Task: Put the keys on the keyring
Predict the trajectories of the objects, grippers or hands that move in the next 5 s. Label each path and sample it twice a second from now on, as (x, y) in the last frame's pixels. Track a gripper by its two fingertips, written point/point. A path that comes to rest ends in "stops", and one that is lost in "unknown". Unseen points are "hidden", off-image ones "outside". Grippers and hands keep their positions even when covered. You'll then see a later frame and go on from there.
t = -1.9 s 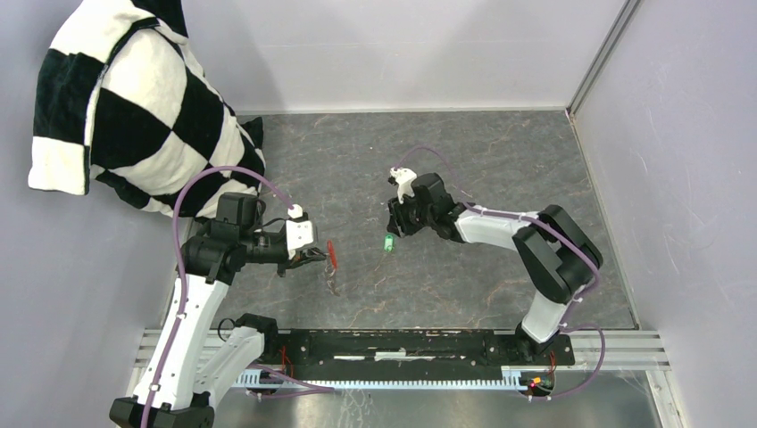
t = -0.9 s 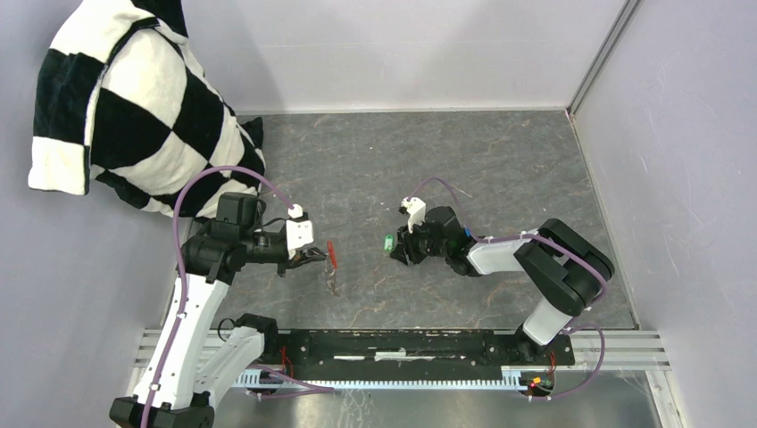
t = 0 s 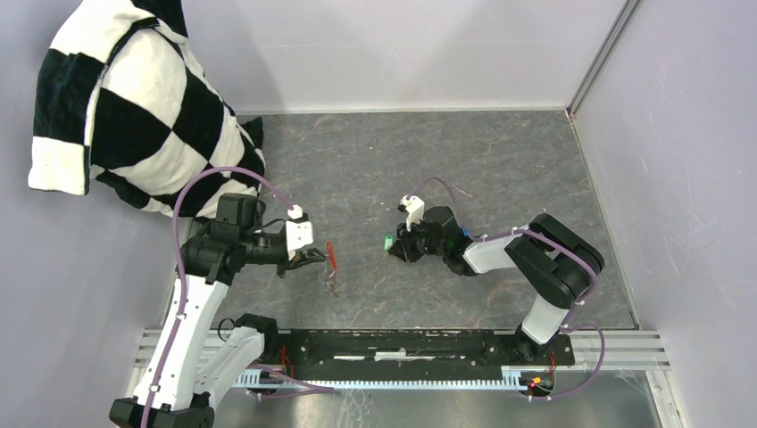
key with green tag: (388, 244) (371, 256) (355, 269) (343, 268) (333, 266) stops
robot's right gripper: (390, 250)/(392, 248) (389, 249)/(389, 249) (364, 263)/(364, 263) (343, 261)/(343, 261) (334, 262)/(334, 262) (328, 259)/(328, 259) (327, 259)/(327, 259) (335, 258)/(335, 258) (324, 257)/(324, 257) (327, 252)/(327, 252) (324, 250)/(324, 250)

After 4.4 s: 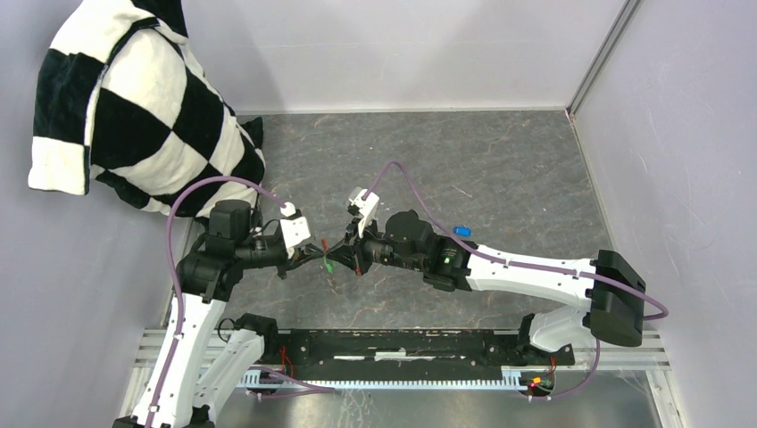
key with green tag: (329, 262) (329, 262) (330, 262) (328, 261) (327, 259) (327, 259) (332, 259) (342, 254) (353, 246) stops
robot's right gripper: (327, 253)/(327, 253) (325, 250)/(325, 250) (326, 249)/(326, 249) (329, 249)/(329, 249) (330, 249)/(330, 249) (332, 249)/(332, 249) (339, 248)/(339, 248) (343, 248)/(345, 245) (358, 245)/(365, 238) (364, 257)/(375, 246) (348, 250)/(359, 241)

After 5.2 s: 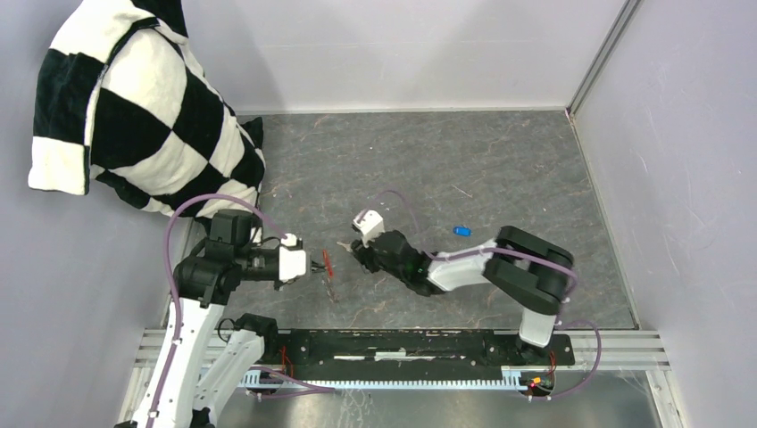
robot's right gripper: (354, 252)/(365, 243) (373, 270)/(376, 252) (351, 283)/(350, 264) (338, 277)/(337, 265) (332, 269)/(332, 269) (333, 270)/(333, 270) (333, 272)/(333, 272) (328, 271)/(328, 271) (327, 272)/(327, 272) (349, 277)/(350, 260) (352, 275)/(354, 258)

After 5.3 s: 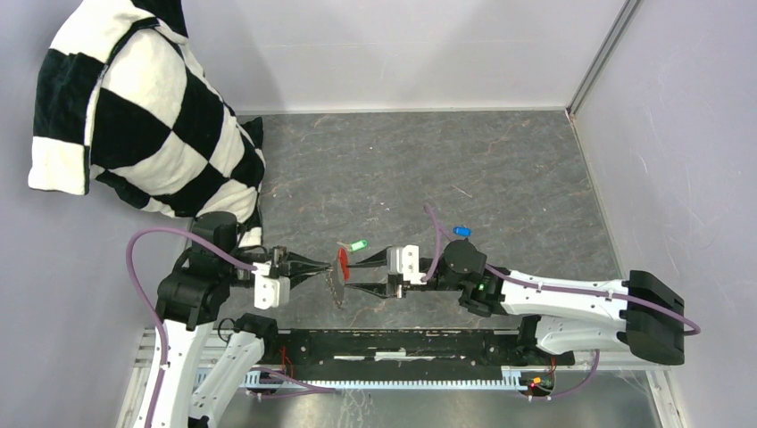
metal keyring with red handle: (339, 274) (339, 279) (338, 279) (346, 282) (343, 287) (340, 291) (339, 293) (338, 291) stops
robot's left gripper: (331, 267)/(331, 267) (332, 268)/(332, 268) (332, 269)/(332, 269) (331, 264)/(330, 283) (331, 268)/(331, 281) (330, 276)/(330, 283) (331, 277)/(330, 288) (331, 280)/(330, 287) (330, 281)/(330, 286) (330, 282)/(330, 282) (328, 280)/(328, 280)
robot's right gripper: (345, 284)/(345, 267) (337, 274)/(338, 258) (332, 268)/(332, 268) (344, 275)/(344, 275) (345, 292)/(345, 292) (345, 290)/(345, 290) (337, 286)/(337, 286) (334, 287)/(334, 287) (333, 285)/(333, 285) (331, 286)/(331, 283) (328, 279)/(326, 266)

